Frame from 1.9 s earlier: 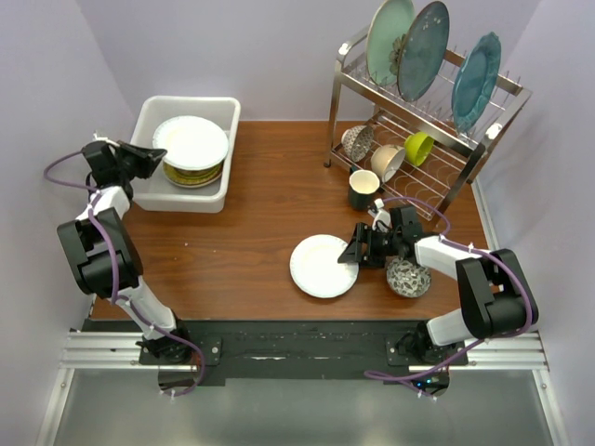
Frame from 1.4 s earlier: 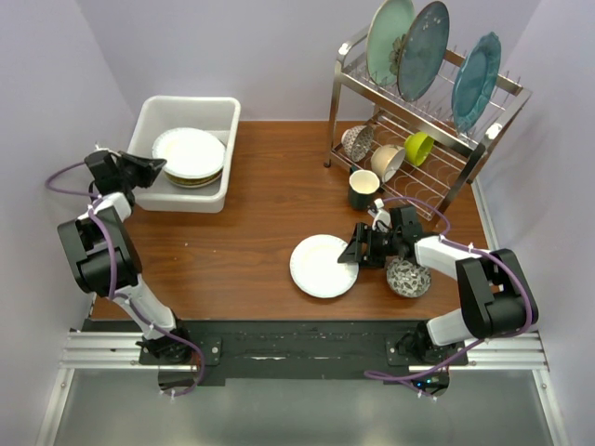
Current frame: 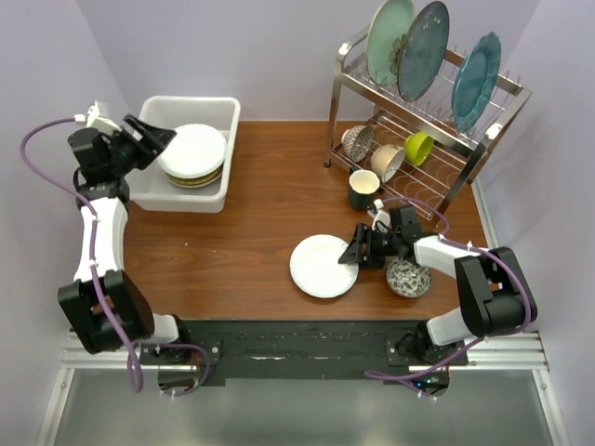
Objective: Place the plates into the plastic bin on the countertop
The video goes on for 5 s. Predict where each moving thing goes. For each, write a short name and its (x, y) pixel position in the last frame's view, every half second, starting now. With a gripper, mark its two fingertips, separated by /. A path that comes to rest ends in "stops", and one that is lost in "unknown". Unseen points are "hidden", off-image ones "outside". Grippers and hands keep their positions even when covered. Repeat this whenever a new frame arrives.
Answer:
small white fluted plate: (324, 266) (324, 266) (324, 266) (324, 266) (330, 267) (331, 268) (315, 248) (295, 221) (271, 193) (246, 166) (229, 156)
robot's left gripper: (161, 145)/(175, 133) (239, 190)/(256, 185) (268, 258)/(284, 255) (290, 271)/(304, 269) (309, 265)/(309, 265) (309, 265)/(309, 265) (305, 257)/(305, 257) (277, 231)/(277, 231) (251, 191)/(251, 191) (224, 169)/(224, 169) (207, 162)/(207, 162)
robot's right gripper: (339, 261)/(352, 264) (337, 261)/(349, 265) (337, 261)/(349, 265) (343, 263)/(358, 267) (350, 256)/(367, 258) (352, 256)/(371, 258) stops

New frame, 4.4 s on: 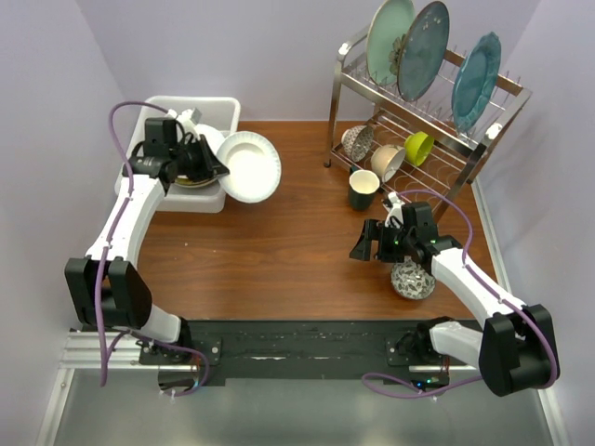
small white fluted plate: (248, 167) (231, 158) (214, 143) (198, 136) (193, 139) (190, 143) (189, 144) (190, 145) stops
robot's left gripper: (227, 171)/(227, 171) (209, 164)/(209, 164) (193, 153)/(193, 153) (180, 149)/(180, 149) (178, 152)/(178, 152) (174, 153)/(174, 153) (175, 157)/(175, 157) (176, 159)/(176, 159) (175, 163)/(178, 156) (172, 163)/(180, 149) (164, 158)/(174, 144)

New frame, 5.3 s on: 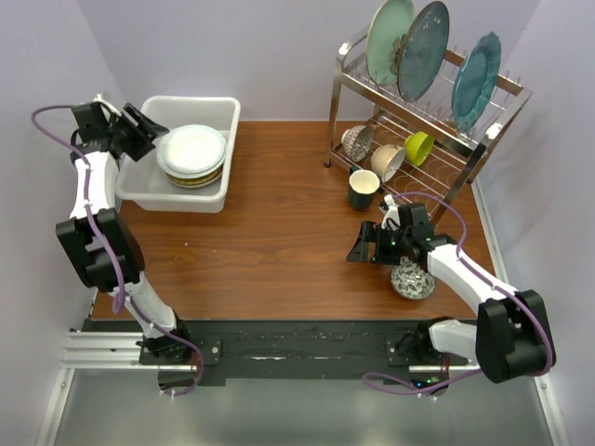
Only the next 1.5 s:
robot's left gripper: (155, 144)/(167, 130) (142, 126)/(162, 113) (175, 131)/(207, 130) (212, 161)/(244, 168)
robot's right gripper: (347, 258)/(369, 260) (348, 258)/(369, 260) (347, 254)/(369, 256) (349, 244)/(373, 245)

